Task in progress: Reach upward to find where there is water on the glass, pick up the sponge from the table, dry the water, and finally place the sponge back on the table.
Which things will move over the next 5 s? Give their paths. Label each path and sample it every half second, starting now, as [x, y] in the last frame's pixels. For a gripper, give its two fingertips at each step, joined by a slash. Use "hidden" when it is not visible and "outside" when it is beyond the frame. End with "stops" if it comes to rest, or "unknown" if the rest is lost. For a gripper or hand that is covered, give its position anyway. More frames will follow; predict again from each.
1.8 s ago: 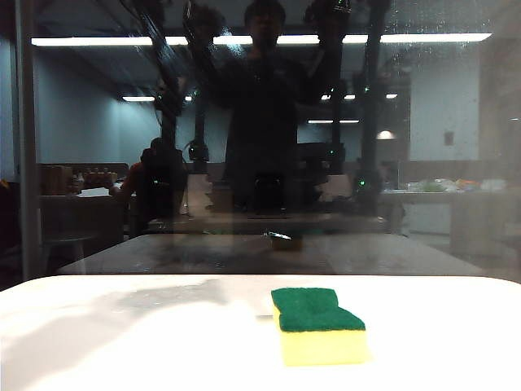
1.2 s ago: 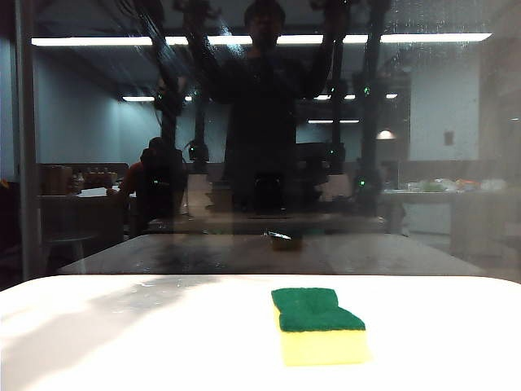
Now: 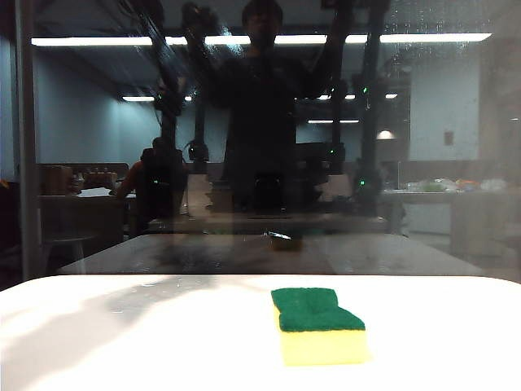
yellow and green sponge: [317, 327] [317, 327] [317, 327] [317, 327] [317, 327] [317, 327] [317, 327] [317, 327] [317, 327] [306, 328] [290, 324]
robot's right gripper: outside outside outside outside outside [403, 127]/[453, 157] [324, 243]/[389, 276] [301, 294]/[367, 327] [293, 297]/[357, 328] [282, 309]/[334, 335] [294, 340]/[298, 342]

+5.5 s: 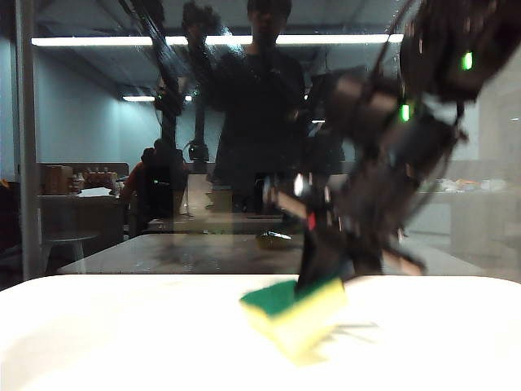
yellow and green sponge: [294, 314] [291, 106] hidden hidden hidden hidden hidden hidden hidden hidden hidden
robot's right gripper: [292, 302]/[296, 303] [292, 94]/[295, 96] outside outside outside outside outside outside outside outside outside

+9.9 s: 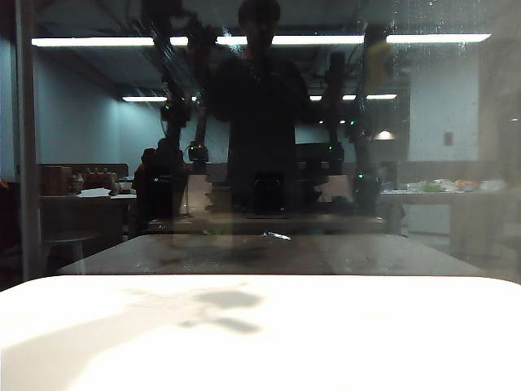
yellow and green sponge: hidden hidden [459, 103] [361, 193] [336, 252] [328, 298] [320, 340] stops
robot's right gripper: outside outside [466, 89]/[469, 91] [359, 181]/[362, 182] [334, 257]/[338, 259] [329, 295]/[333, 296] [297, 283]/[354, 304] [331, 211]/[357, 223] [440, 157]/[442, 157] outside outside

